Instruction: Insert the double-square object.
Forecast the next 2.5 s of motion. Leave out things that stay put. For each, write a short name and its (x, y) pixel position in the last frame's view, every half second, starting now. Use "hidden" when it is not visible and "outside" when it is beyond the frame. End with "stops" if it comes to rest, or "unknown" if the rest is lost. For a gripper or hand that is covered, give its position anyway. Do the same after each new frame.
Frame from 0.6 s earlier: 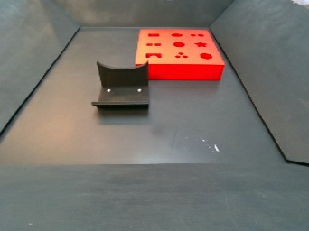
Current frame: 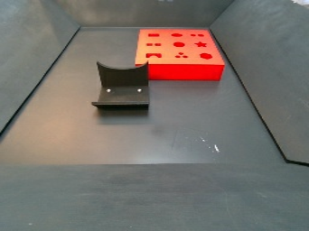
gray-blue double-square peg: hidden (152, 9) (150, 13) (151, 17) (154, 19) (155, 20)

